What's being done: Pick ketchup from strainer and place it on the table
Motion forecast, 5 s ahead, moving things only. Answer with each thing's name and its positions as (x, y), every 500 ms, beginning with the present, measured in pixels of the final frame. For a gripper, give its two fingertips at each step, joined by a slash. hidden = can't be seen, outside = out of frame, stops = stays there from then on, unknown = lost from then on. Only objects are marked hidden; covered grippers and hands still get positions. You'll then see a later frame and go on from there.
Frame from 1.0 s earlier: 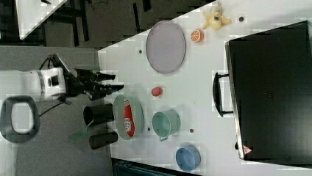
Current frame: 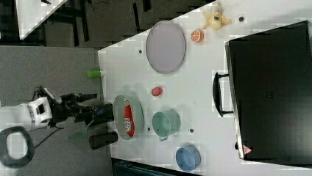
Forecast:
red ketchup bottle: (129, 118) (129, 118) (129, 118) (129, 118) (129, 118) (127, 119) (124, 120) (100, 111) (91, 97) (124, 77) (150, 70)
black robot gripper: (97, 96)/(111, 106) (96, 109)/(105, 114) (96, 121)/(98, 122) (114, 123)/(117, 124) (129, 125)/(132, 126) (129, 126)/(132, 127) (126, 127)/(129, 128) (101, 120)/(105, 121) (90, 105)/(96, 108) (120, 86)/(128, 90) (147, 80)/(154, 85)

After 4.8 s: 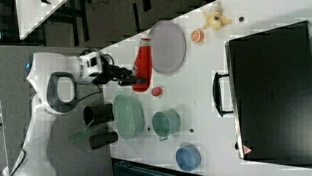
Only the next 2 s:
red ketchup bottle: (143, 66) (161, 78) (176, 87) (180, 90) (184, 92)
black robot gripper: (138, 75)/(147, 80) (159, 87)/(166, 92) (169, 94)/(176, 99) (148, 85)/(158, 93) (126, 75)/(140, 87)

